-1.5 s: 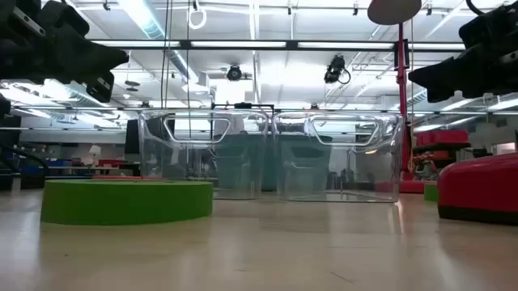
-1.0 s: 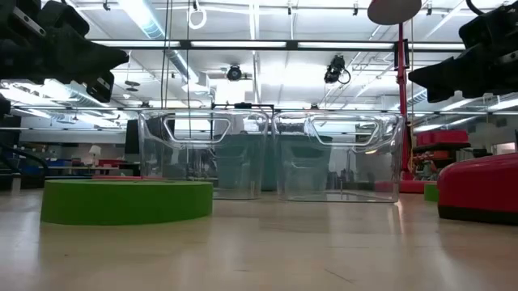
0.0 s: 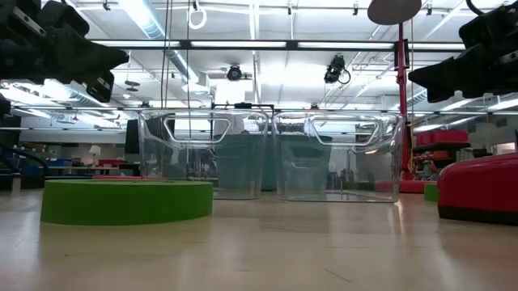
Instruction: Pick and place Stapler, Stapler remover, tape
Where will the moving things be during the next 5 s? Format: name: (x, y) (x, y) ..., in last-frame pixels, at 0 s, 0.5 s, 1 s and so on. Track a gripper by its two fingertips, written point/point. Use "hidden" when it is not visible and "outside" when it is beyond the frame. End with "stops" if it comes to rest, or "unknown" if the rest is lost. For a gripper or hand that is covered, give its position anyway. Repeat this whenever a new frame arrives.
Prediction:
robot's right gripper: (415, 73)/(411, 75) (415, 73)/(411, 75) (415, 73)/(411, 75) (415, 73)/(411, 75) (417, 34)/(412, 38) outside outside outside outside outside outside

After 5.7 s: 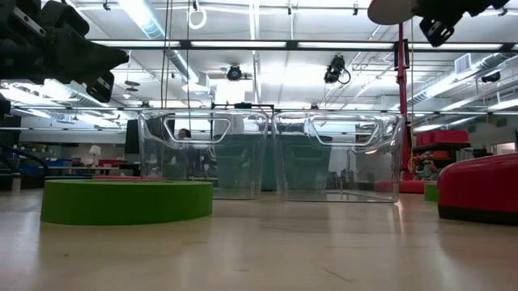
robot's right gripper: (416, 7)/(412, 13) (434, 56)/(430, 61) (454, 63)/(449, 67) (461, 84)/(457, 88) (483, 87)/(478, 91) outside outside/(512, 141) outside/(508, 158) outside/(492, 160) (493, 161)/(472, 165) (486, 180)/(469, 179)

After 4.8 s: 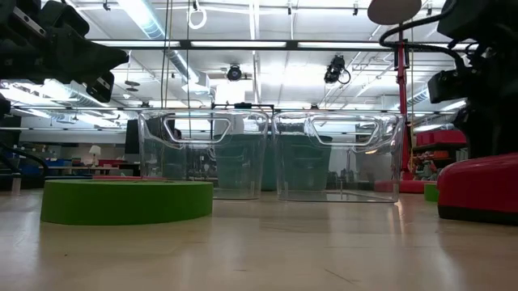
green tape roll: (470, 194) (470, 194) (470, 194) (474, 194) (476, 193) (465, 169) (446, 130) (412, 81) (382, 58) (367, 64) (350, 75)
robot's right gripper: (495, 174)/(475, 175) (485, 192)/(469, 188) (487, 205)/(474, 201) (487, 205)/(480, 203) (488, 205)/(483, 204) (479, 188)/(474, 188) (450, 140)/(445, 141) (407, 70)/(404, 75) (380, 48)/(377, 53) (374, 57)/(368, 63) (330, 45)/(326, 50)

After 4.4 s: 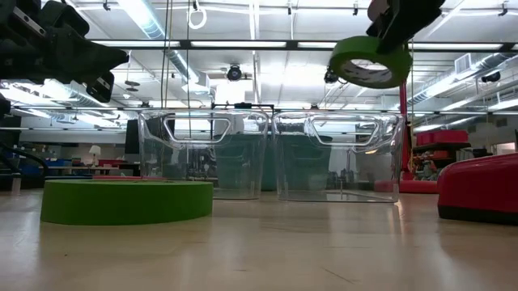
green tape roll: (371, 62) (353, 72) (336, 83) (318, 93) (320, 120) (322, 159) (322, 184) (323, 188) stops
robot's right gripper: (378, 55)/(372, 61) (336, 43)/(332, 49) (321, 61)/(318, 66) (322, 90)/(318, 94) (327, 135)/(323, 138) (326, 137)/(322, 141) (324, 136)/(317, 141) (338, 83)/(331, 93) (405, 82)/(391, 94) (455, 91)/(436, 102) outside/(500, 119)

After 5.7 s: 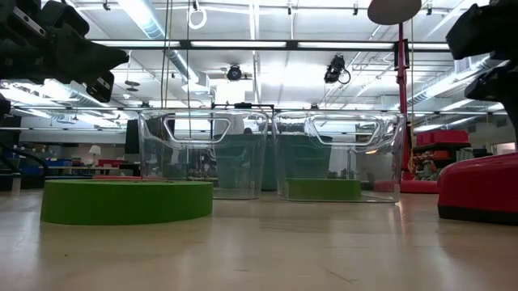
pale pink staple remover: hidden hidden hidden hidden hidden hidden hidden (447, 46) (376, 37) (308, 20) (260, 9)
robot's right gripper: outside outside outside outside outside outside outside (414, 31)/(414, 32) (359, 36)/(359, 36) (297, 18)/(297, 18) outside

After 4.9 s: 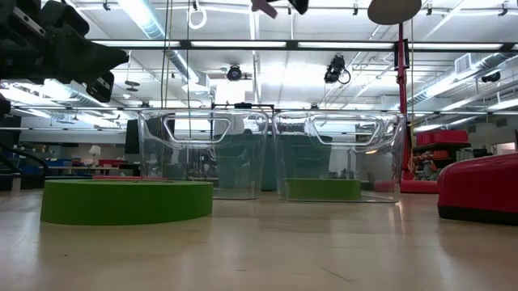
pale pink staple remover: (263, 5) (246, 25) (235, 60) (230, 112) (224, 147) (219, 160) (215, 181) (215, 185) stops
robot's right gripper: outside (240, 16)/(240, 17) (231, 56)/(231, 56) (219, 107)/(219, 107) (214, 147)/(214, 147) (212, 146)/(213, 147) (213, 145)/(216, 149) (221, 113)/(224, 118) (231, 79)/(233, 86) (279, 76)/(280, 82) (321, 61)/(319, 68)

